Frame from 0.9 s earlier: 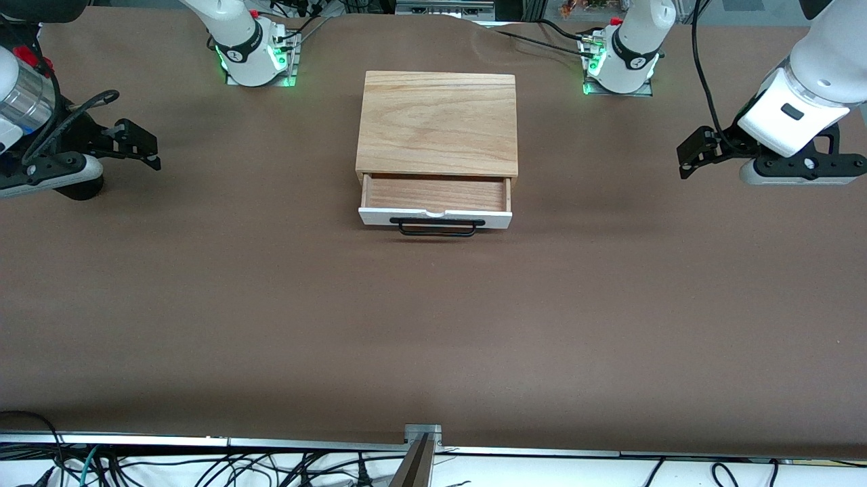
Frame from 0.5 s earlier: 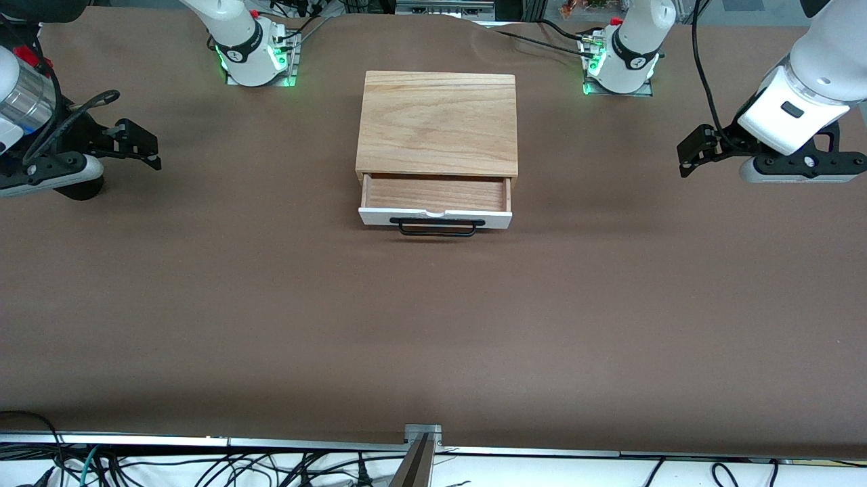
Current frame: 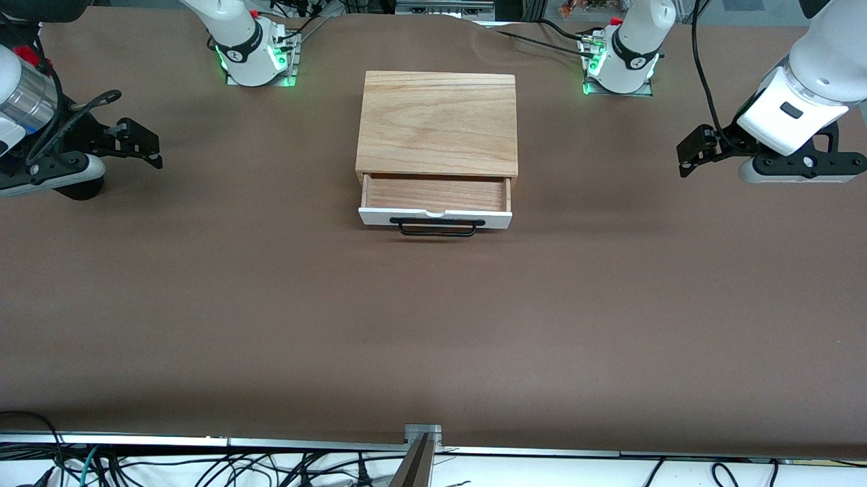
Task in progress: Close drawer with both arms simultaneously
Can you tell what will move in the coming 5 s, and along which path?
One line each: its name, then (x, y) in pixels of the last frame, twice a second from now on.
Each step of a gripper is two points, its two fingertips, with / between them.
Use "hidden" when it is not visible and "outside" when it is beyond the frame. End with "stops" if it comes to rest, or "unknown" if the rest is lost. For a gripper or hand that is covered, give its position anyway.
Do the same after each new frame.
robot's left gripper: (683, 172)/(739, 172) (682, 172)/(738, 172) (680, 171)/(736, 172) (680, 171)/(736, 172) (678, 171)/(734, 172) (676, 171)/(732, 171) (596, 190)/(643, 198) (508, 236)/(547, 246) (470, 232)/(505, 240) (464, 224)/(498, 232) (463, 216)/(497, 224)
robot's right gripper: (105, 177)/(158, 165) (106, 175)/(159, 163) (109, 173)/(162, 160) (109, 173)/(162, 160) (109, 173)/(162, 160) (121, 175)/(172, 162) (241, 219)/(277, 203) (345, 247)/(372, 237) (375, 238)/(401, 228) (376, 226)/(402, 216) (373, 213)/(398, 203)

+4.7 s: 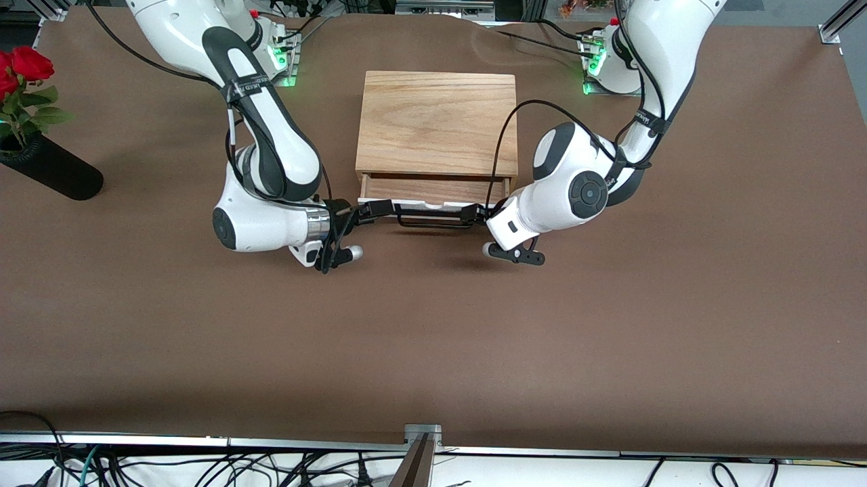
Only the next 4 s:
robot's left gripper: (464, 220)/(498, 228) (464, 209)/(497, 217) (466, 190)/(500, 199) (467, 187)/(501, 196) (483, 172)/(522, 186) (587, 201)/(635, 210) (700, 202)/(749, 203) (721, 172)/(775, 175) (720, 173)/(774, 176)
robot's right gripper: (374, 218)/(399, 208) (374, 207)/(400, 197) (378, 193)/(404, 183) (373, 197)/(398, 187) (284, 226)/(310, 214) (190, 244)/(229, 229) (125, 194)/(175, 181) (111, 178)/(165, 166) (111, 179)/(165, 166)

